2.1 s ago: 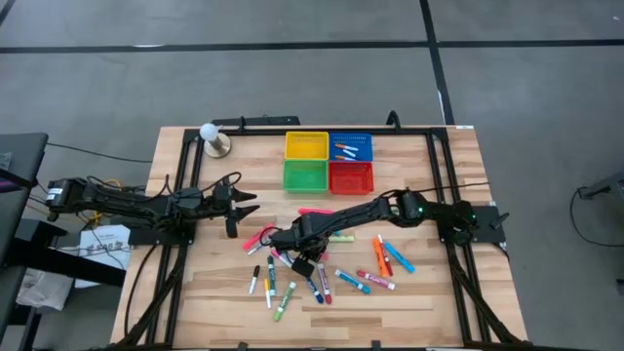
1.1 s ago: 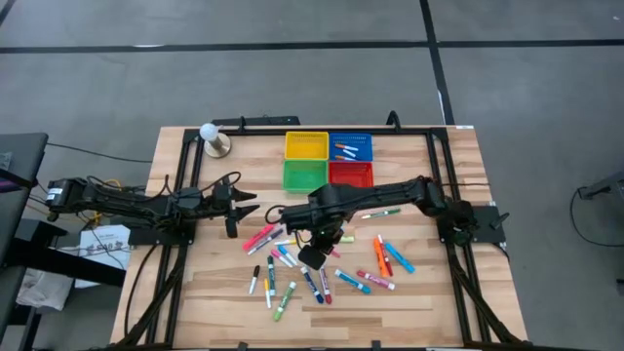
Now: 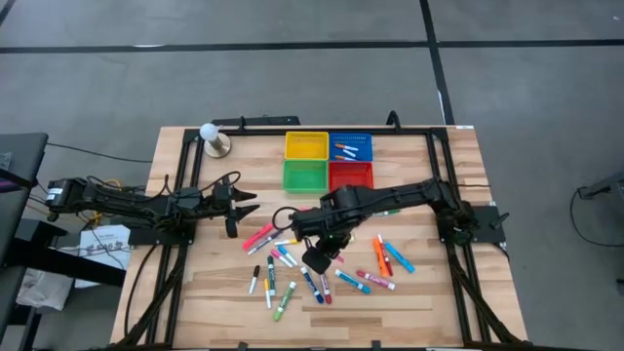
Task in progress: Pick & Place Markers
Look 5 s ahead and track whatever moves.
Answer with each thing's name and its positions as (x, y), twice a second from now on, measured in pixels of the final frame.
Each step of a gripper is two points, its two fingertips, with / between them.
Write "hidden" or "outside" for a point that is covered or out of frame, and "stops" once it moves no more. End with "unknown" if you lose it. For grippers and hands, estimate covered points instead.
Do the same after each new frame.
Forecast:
white marker with pink cap: (333, 254) (331, 236) (329, 202) (331, 165) (341, 142) (353, 125) (357, 120) (355, 123) (354, 131) (353, 139) (351, 148)
robot's right gripper: (330, 254)/(332, 251) (325, 233)/(327, 230) (322, 201)/(324, 199) (329, 164)/(331, 162) (340, 140)/(343, 138) (351, 125)/(354, 124) (356, 121)/(358, 120) (352, 125)/(354, 123) (352, 127)/(353, 125) (355, 144)/(356, 143) (347, 147)/(348, 146)

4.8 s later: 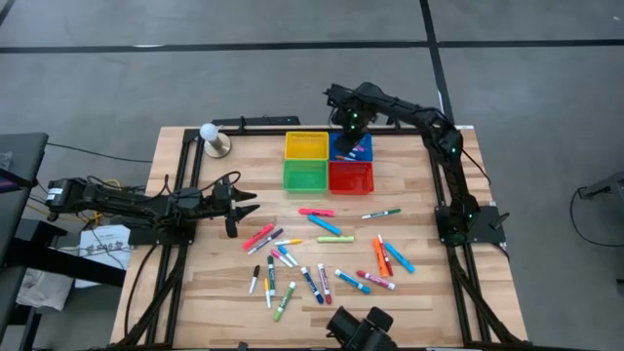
white marker with pink cap: (353, 144) (350, 151) (351, 156) (351, 158) (351, 158) hidden (351, 158) stops
robot's left gripper: (259, 196)/(260, 206) (259, 196)/(260, 206) (259, 196)/(260, 205) (259, 196)/(260, 205) (259, 196)/(260, 205) (259, 196)/(260, 205) (259, 196)/(260, 206) (261, 193)/(262, 204) (293, 190)/(294, 201) (316, 200)/(316, 213) (316, 226)/(315, 238)
robot's right gripper: (350, 146)/(352, 145) (349, 153)/(350, 151) (348, 154)/(349, 152) (347, 153)/(349, 151) (338, 144)/(340, 141) (352, 172)/(354, 169) (356, 203)/(358, 199) (376, 205)/(377, 201) (400, 205)/(402, 201) (407, 211)/(408, 208) (405, 216)/(405, 213)

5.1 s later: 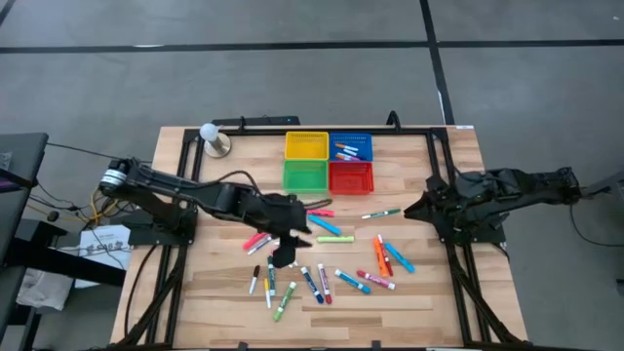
robot's left gripper: (311, 235)/(311, 247) (302, 252)/(303, 261) (304, 249)/(305, 258) (313, 242)/(312, 253) (307, 245)/(306, 255) (288, 245)/(290, 254) (289, 236)/(291, 246) (291, 240)/(292, 249) (291, 242)/(293, 251) stops
robot's right gripper: (403, 217)/(403, 214) (390, 222)/(389, 219) (391, 217)/(390, 213) (389, 204)/(390, 200) stops

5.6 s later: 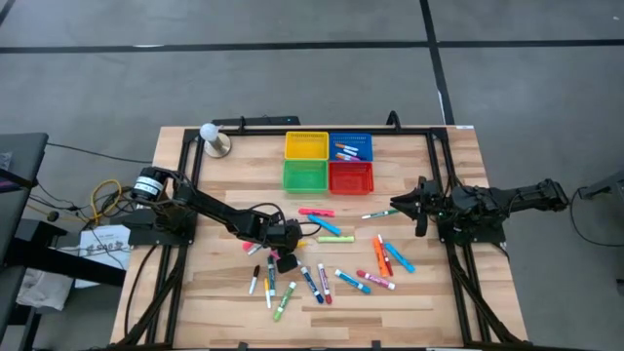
white marker with yellow cap: (292, 245) (298, 233) (304, 224) (310, 214) (315, 205) (320, 196) (323, 191) stops
robot's left gripper: (295, 243)/(296, 246) (301, 232)/(302, 235) (305, 222)/(306, 225) (308, 220)/(309, 223) (317, 202)/(318, 204) (322, 195)/(323, 197) (323, 192)/(324, 194) stops
robot's right gripper: (389, 204)/(390, 201) (389, 204)/(390, 201) (389, 204)/(390, 201) (389, 204)/(390, 201) (389, 204)/(390, 200) (396, 192)/(395, 189) (393, 186)/(392, 183) (360, 201)/(360, 198) (324, 210)/(324, 205) (320, 205)/(319, 193) (316, 202)/(315, 191)

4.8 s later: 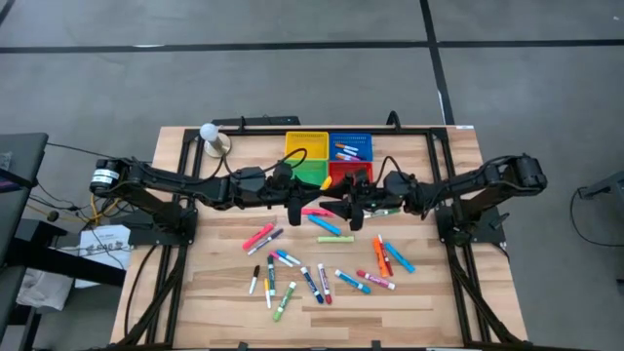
white marker with yellow cap: (323, 189) (323, 189) (323, 188) (323, 187) (323, 187) (323, 187) (322, 188) (327, 179) (341, 158) (355, 136) (360, 124)
robot's left gripper: (324, 188)/(324, 191) (324, 188)/(324, 191) (324, 187)/(324, 190) (324, 187)/(324, 189) (324, 187)/(324, 189) (323, 186)/(325, 191) (319, 176)/(322, 185) (294, 168)/(297, 177) (286, 178)/(291, 186) (282, 187)/(286, 195) (283, 181)/(287, 189)
robot's right gripper: (319, 203)/(318, 192) (315, 199)/(315, 188) (315, 196)/(315, 191) (315, 195)/(315, 191) (315, 194)/(315, 193) (315, 194)/(315, 193) (315, 195)/(315, 193) (316, 192)/(317, 191) (333, 176)/(334, 175) (358, 150)/(359, 148) (358, 127)/(360, 126)

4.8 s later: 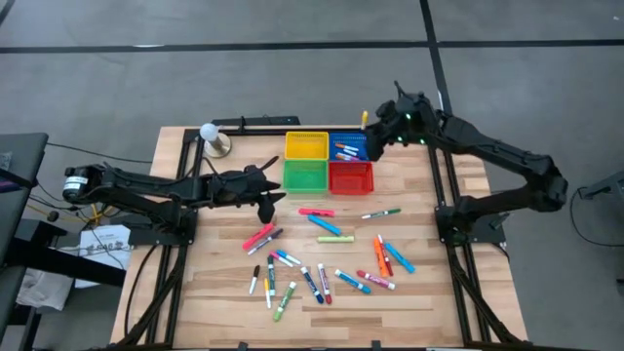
white marker with yellow cap: (364, 123) (356, 128) (351, 141) (348, 146) stops
robot's left gripper: (282, 185)/(286, 193) (282, 176)/(287, 184) stops
robot's right gripper: (360, 131)/(361, 129) (355, 135)/(356, 134) (353, 149)/(353, 148) (350, 147)/(351, 145) (354, 147)/(355, 145) (352, 150)/(352, 148) (356, 156)/(356, 154) (355, 155)/(356, 153) (355, 155)/(356, 152) (354, 153)/(354, 150) (352, 149)/(352, 146)

